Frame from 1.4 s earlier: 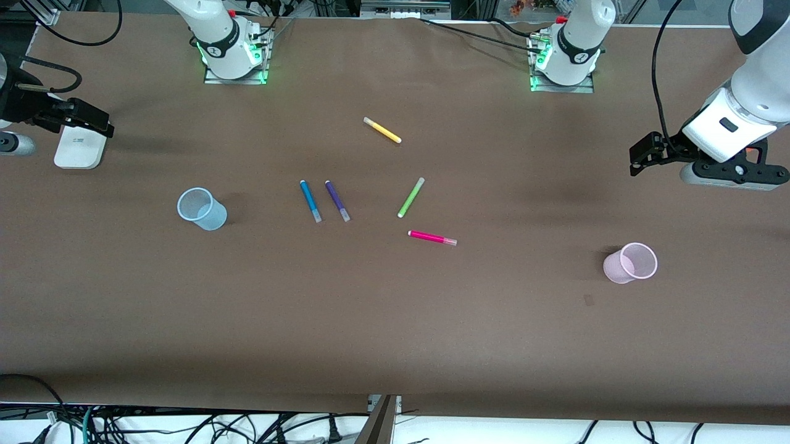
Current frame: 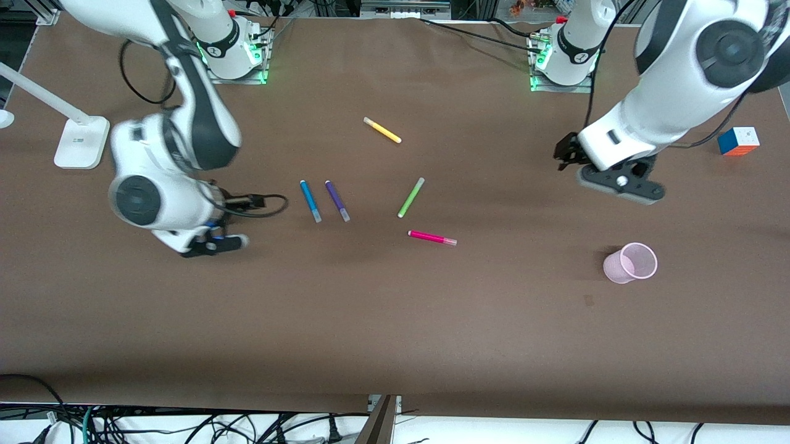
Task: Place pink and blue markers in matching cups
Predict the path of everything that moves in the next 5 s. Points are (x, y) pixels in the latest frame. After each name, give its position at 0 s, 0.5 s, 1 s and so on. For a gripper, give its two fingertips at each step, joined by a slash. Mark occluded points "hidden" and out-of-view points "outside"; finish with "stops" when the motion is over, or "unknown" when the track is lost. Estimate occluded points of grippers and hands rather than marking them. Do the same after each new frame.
blue marker: (310, 201) (310, 201) (310, 201) (310, 201) (310, 201) (310, 201) hidden hidden (216, 212) (196, 205) (198, 200)
pink marker: (432, 238) (432, 238) (432, 238) (432, 238) (432, 238) (432, 238) (467, 238) (549, 240) (634, 243) hidden hidden
robot's left gripper: (562, 167)/(606, 180) (488, 200)/(522, 221) (466, 230)/(484, 260) (440, 227)/(448, 256) (441, 224)/(447, 252) (444, 233)/(446, 246) (478, 233)/(480, 239) (551, 220)/(554, 226) (641, 236)/(645, 243) (685, 235)/(690, 241) (675, 235)/(680, 241)
robot's right gripper: (220, 211)/(257, 205) (283, 226)/(315, 216) (294, 228)/(324, 218) (299, 225)/(320, 218) (303, 225)/(322, 218) (311, 222)/(321, 218) (307, 226)/(312, 224) (247, 220)/(251, 216) (223, 216)/(225, 210) (210, 209)/(211, 203) (207, 202)/(207, 196)

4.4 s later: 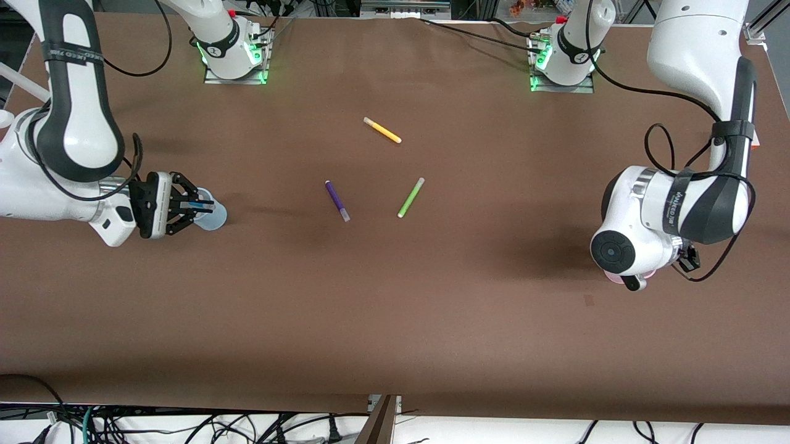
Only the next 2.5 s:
robot's left gripper: (685, 235)/(690, 241) (678, 234)/(682, 240) (664, 235)/(677, 252) (640, 223)/(672, 251) (623, 209)/(669, 226) (638, 205)/(686, 204)
robot's right gripper: (211, 210)/(211, 204) (207, 202)/(207, 197) (197, 212)/(199, 193) (158, 218)/(180, 190) (163, 191)/(202, 187) (67, 157)/(114, 159)

